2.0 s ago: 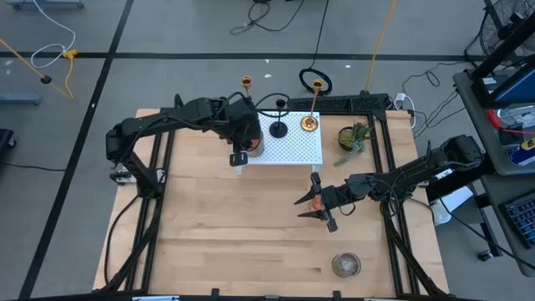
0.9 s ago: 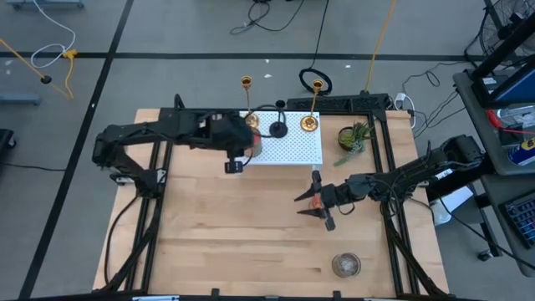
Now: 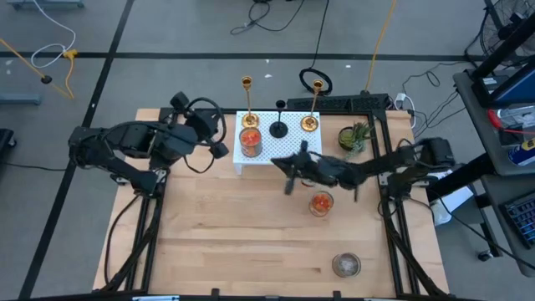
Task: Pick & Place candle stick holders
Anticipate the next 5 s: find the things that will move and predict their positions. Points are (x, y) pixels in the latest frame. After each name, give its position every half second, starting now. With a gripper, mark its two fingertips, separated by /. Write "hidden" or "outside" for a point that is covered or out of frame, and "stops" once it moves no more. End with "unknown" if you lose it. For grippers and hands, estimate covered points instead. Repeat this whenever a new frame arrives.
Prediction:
orange candle in glass jar: (321, 203) (321, 203) (321, 203) (321, 203) (321, 203) (321, 203) (321, 203) (322, 204) (313, 207) (295, 210) (281, 169)
robot's left gripper: (223, 107)/(223, 108) (222, 107)/(222, 108) (222, 108)/(223, 108) (222, 107)/(223, 108) (223, 118)/(224, 119) (225, 155)/(225, 156) (218, 180)/(219, 181) (219, 182)/(220, 183) stops
robot's right gripper: (272, 160)/(272, 159) (275, 132)/(275, 132) (278, 124)/(278, 124) (280, 121)/(280, 121) (276, 141)/(276, 141) (299, 188)/(299, 184) (325, 215)/(324, 207) (323, 217)/(322, 210) (322, 213)/(322, 212) (301, 218)/(301, 217) (281, 178)/(281, 178)

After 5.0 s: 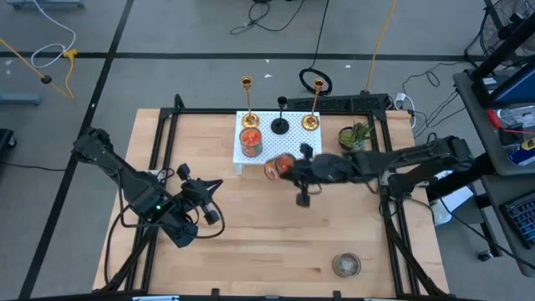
orange candle in glass jar: (280, 166) (282, 150) (282, 147) (283, 147) stops
gray candle in glass jar: (346, 265) (346, 265) (346, 265) (346, 265) (346, 265) (346, 265) (346, 265) (346, 265) (346, 265) (343, 258) (339, 246)
robot's right gripper: (281, 175)/(281, 175) (281, 158)/(281, 158) (282, 157)/(282, 157) (282, 154)/(282, 150) (278, 151)/(278, 146) (294, 180)/(293, 173) (324, 247)/(321, 237) (350, 277)/(349, 269) (347, 279)/(346, 272) (346, 277)/(343, 271) (344, 258)/(344, 257)

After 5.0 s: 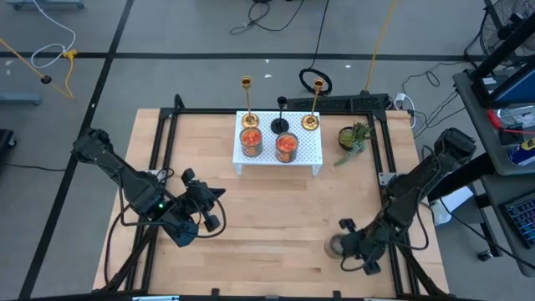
gray candle in glass jar: (339, 246) (311, 213) (311, 171) (311, 147) stops
robot's left gripper: (226, 189)/(226, 190) (225, 189)/(226, 190) (225, 185)/(226, 186) (227, 175)/(227, 176) (227, 173)/(228, 174) (228, 173)/(228, 173) (227, 171)/(228, 173) (204, 157)/(205, 158) (208, 186)/(209, 187) (211, 185)/(211, 186) (197, 173)/(197, 174)
robot's right gripper: (344, 258)/(344, 257) (319, 229)/(319, 229) (315, 183)/(315, 182) (313, 154)/(313, 154) (312, 152)/(312, 151) (311, 153)/(311, 150) (316, 155)/(316, 147) (331, 176)/(330, 170) (333, 193)/(332, 189) (339, 190)/(339, 190) (343, 196)/(343, 196)

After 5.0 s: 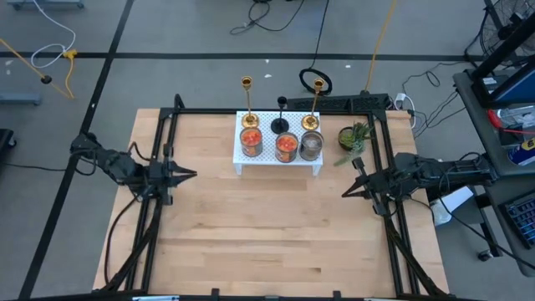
robot's left gripper: (197, 173)/(197, 174) (202, 178)/(202, 180) (205, 180)/(206, 181) (208, 173)/(208, 175) stops
robot's right gripper: (343, 196)/(343, 196) (345, 189)/(345, 189) (335, 186)/(335, 186) stops

